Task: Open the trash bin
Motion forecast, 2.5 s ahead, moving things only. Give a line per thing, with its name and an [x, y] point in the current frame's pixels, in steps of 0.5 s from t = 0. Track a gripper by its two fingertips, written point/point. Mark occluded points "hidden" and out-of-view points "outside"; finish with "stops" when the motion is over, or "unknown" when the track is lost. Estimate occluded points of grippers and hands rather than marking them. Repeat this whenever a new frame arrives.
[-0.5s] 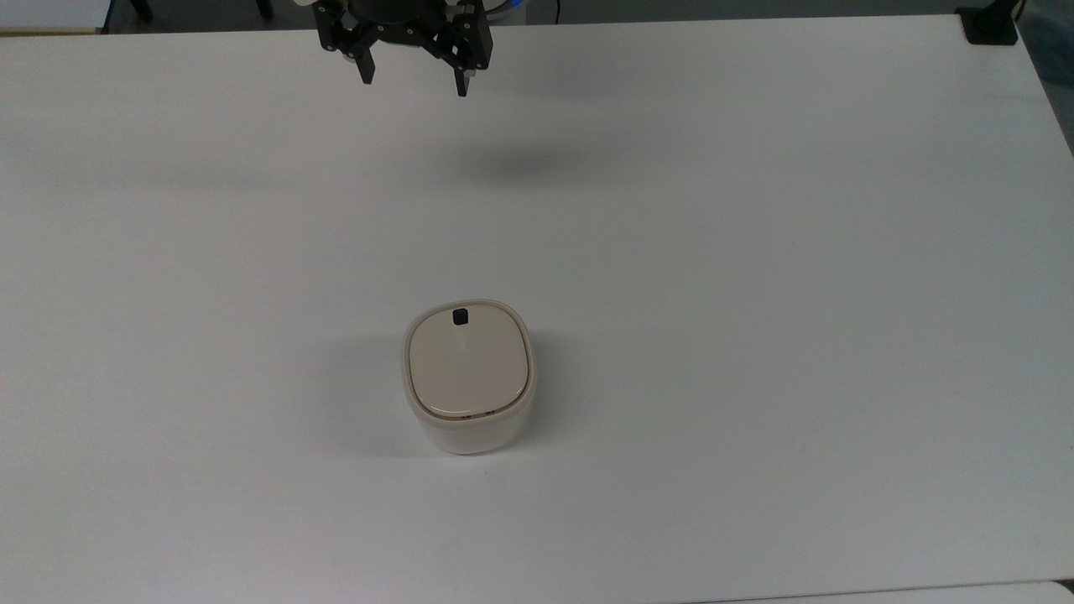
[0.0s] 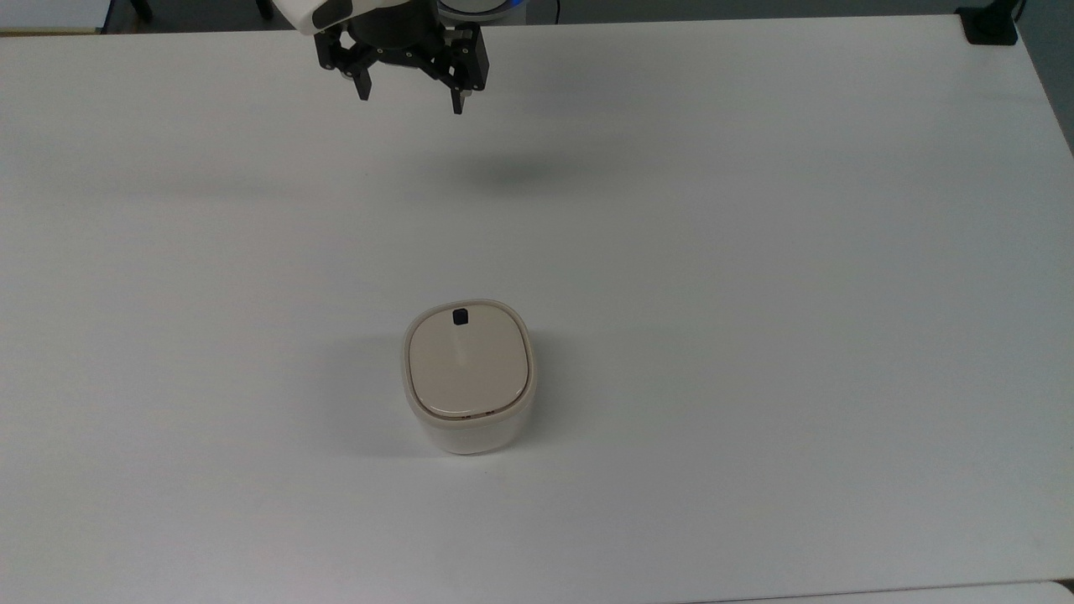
black robot gripper: [364, 97]/[458, 112] [364, 107]/[455, 119] [411, 175]/[423, 175] [435, 295]/[443, 295] [451, 343]/[459, 343] [458, 331]/[467, 331]

